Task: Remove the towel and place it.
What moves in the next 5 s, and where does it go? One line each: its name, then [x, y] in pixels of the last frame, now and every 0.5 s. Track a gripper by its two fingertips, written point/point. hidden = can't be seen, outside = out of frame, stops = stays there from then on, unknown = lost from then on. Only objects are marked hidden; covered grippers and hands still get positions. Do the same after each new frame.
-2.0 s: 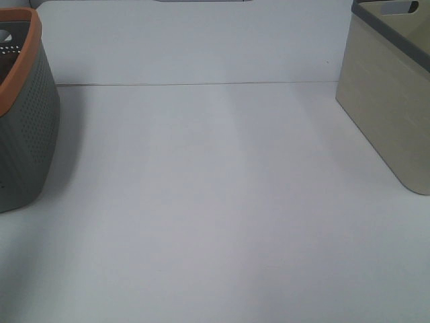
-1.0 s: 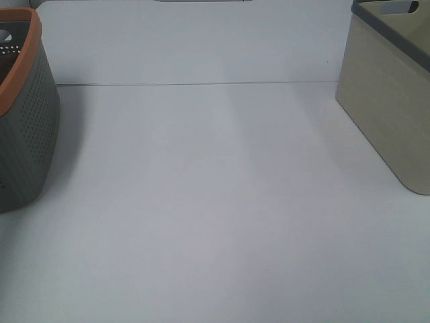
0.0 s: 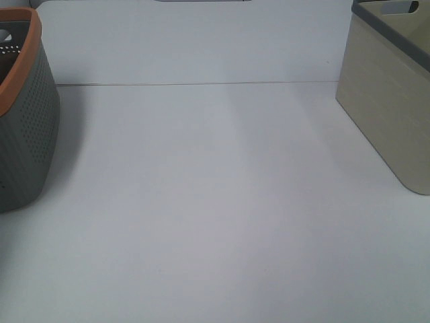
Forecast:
brown towel: [5, 67] [5, 67] [5, 67] [5, 67] [5, 67] [3, 73] hidden hidden [28, 32] [144, 63] [208, 82]
right gripper: outside outside outside outside outside outside outside outside outside [378, 190]/[406, 123] [368, 163]/[398, 102]

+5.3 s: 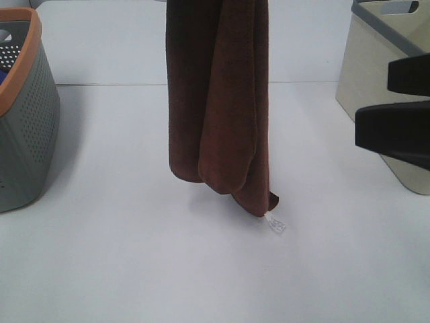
brown towel: [220, 87] [226, 91] [224, 92] [215, 91] [214, 94] [213, 96] [207, 99] [200, 108] [203, 113] [207, 86] [209, 52]
right gripper: [355, 128]/[388, 77] [320, 98]/[343, 70] [279, 115]/[303, 97] [222, 173]/[255, 141] [215, 181]/[238, 159] [209, 190]/[222, 178] [211, 198]/[216, 194] [255, 191]/[258, 186] [287, 140]/[290, 136] outside outside

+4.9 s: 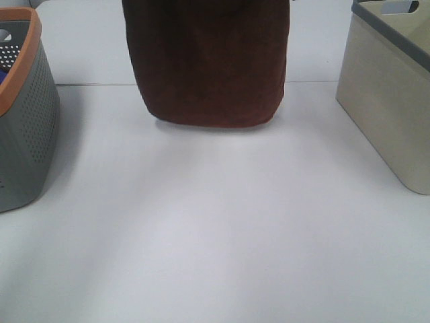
brown towel: [209, 54] [211, 49] [215, 106] [216, 131] [216, 148] [218, 161] [218, 173] [214, 173] stops
left gripper: outside [153, 8]/[158, 8] [141, 91]/[146, 90] [134, 130]/[138, 130] [125, 177]/[130, 178] [125, 179]/[130, 180] [128, 181]/[135, 185] [126, 161]/[146, 172] [111, 90]/[155, 107] [21, 6]/[69, 21] outside
right gripper: outside [276, 24]/[281, 26] [273, 94]/[277, 95] [282, 124]/[287, 126] [296, 185]/[300, 186] [292, 195]/[298, 195] [285, 197]/[300, 192] [282, 166]/[309, 159] [282, 74]/[317, 73] outside outside

